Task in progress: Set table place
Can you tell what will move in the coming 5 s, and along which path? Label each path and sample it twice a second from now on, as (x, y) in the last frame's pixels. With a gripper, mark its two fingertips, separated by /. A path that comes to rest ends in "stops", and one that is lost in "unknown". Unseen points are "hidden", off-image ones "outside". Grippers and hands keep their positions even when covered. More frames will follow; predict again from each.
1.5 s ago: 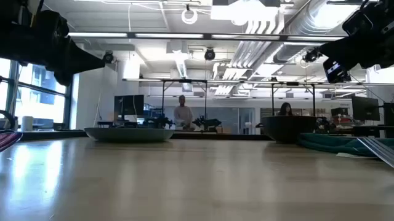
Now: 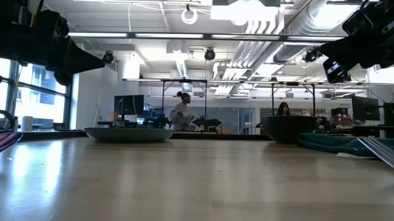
robot's left gripper: (105, 64)/(105, 64) (105, 63)/(105, 63) (104, 60)/(104, 60) (105, 58)/(105, 58) (110, 28)/(110, 28) (102, 58)/(102, 58) (129, 88)/(133, 88) (142, 103)/(143, 103) (141, 110)/(142, 110) (140, 130)/(140, 131) (148, 122)/(149, 122)
robot's right gripper: (321, 50)/(321, 50) (321, 50)/(321, 50) (314, 54)/(314, 54) (311, 42)/(311, 42) (306, 24)/(306, 24) (284, 25)/(284, 25) outside (268, 1)/(268, 1) stops

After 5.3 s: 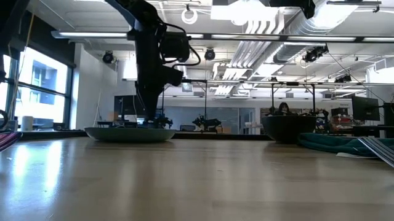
pale green plate: (129, 134) (131, 133) (129, 134) (128, 134) (128, 134) (128, 134) (127, 134) (126, 130) (175, 96) (183, 112) (190, 129)
robot's left gripper: (151, 119)/(152, 119) (144, 127)/(146, 128) (155, 121)/(157, 121) (149, 119)/(153, 120) (145, 122)/(148, 124) (140, 132)/(143, 135) (132, 138)/(134, 141) (137, 131)/(137, 131) (183, 80)/(183, 80) (180, 94)/(180, 94) (184, 146)/(184, 146)

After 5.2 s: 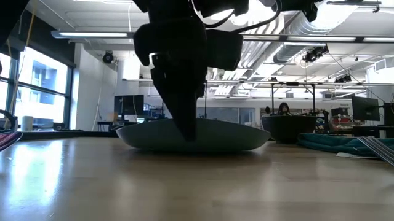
dark bowl: (289, 129) (289, 129) (289, 129) (289, 129) (289, 129) (289, 129) (289, 129) (287, 129) (266, 84) (237, 44) (209, 73)
robot's left gripper: (187, 146)/(187, 146) (188, 148)/(185, 147) (193, 113)/(202, 109) (179, 54)/(187, 48) (145, 37)/(155, 35) (125, 53)/(133, 55) (123, 49)/(133, 48) stops
robot's right gripper: (271, 9)/(271, 9) (271, 10)/(271, 10) (281, 32)/(281, 32) (299, 52)/(301, 53) (304, 82)/(312, 82) (298, 110)/(306, 109) (301, 127)/(309, 127) (304, 131)/(305, 131) (279, 89)/(279, 89) (245, 51)/(245, 51) (217, 93)/(217, 93)

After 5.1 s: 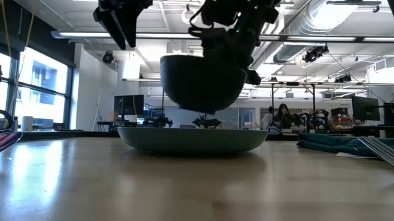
dark bowl: (203, 82) (201, 118) (191, 114) (190, 115) stops
robot's left gripper: (125, 50)/(133, 48) (125, 49)/(133, 48) (125, 49)/(134, 48) (126, 49)/(135, 47) (126, 49)/(135, 47) (126, 49)/(135, 47) (134, 48)/(142, 45) (136, 48)/(142, 44) stops
robot's right gripper: (216, 98)/(216, 98) (213, 119)/(213, 119) (204, 118)/(204, 118) (205, 125)/(205, 125) (205, 125)/(207, 125) (220, 91)/(224, 94) (275, 41)/(282, 44) outside outside outside outside

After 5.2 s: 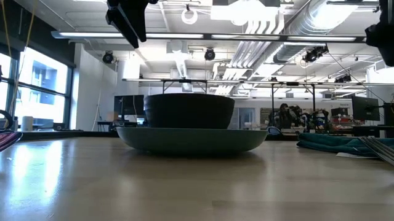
fork with red handle: (387, 154) (388, 153) (376, 113) (318, 110) (296, 84) (293, 103) (293, 133) (296, 146) (297, 149) stops
robot's left gripper: (137, 48)/(144, 43) (137, 48)/(144, 43) (137, 48)/(144, 43) (137, 48)/(143, 42) (137, 48)/(142, 43) (137, 48)/(143, 42) (139, 47)/(146, 41) (140, 47)/(146, 41) (139, 47)/(146, 41) (139, 47)/(145, 42) (111, 40)/(122, 33)
robot's right gripper: outside outside outside (304, 109)/(304, 109) (283, 92)/(283, 92) (299, 105)/(299, 105) (285, 134)/(285, 134) (289, 153)/(289, 153) (283, 152)/(292, 154) (281, 126)/(295, 130) (279, 46)/(289, 49)

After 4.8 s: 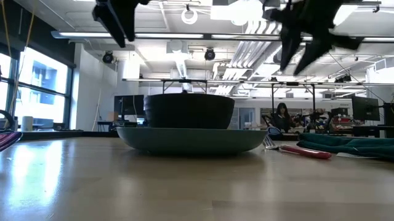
knife with red handle: (6, 142) (6, 142) (6, 142) (6, 142) (4, 140) (3, 139) (22, 101) (52, 36) (116, 25) (180, 14) (212, 7)
robot's left gripper: (124, 47)/(132, 42) (68, 49)/(90, 41) outside outside outside outside outside (74, 41)/(74, 41) outside outside outside
robot's right gripper: (281, 72)/(292, 76) (272, 29)/(278, 32) (272, 30)/(277, 32) (271, 30)/(276, 32) (272, 30)/(276, 32) (272, 30)/(276, 32) (271, 30)/(276, 31) (268, 27)/(272, 30) outside outside outside

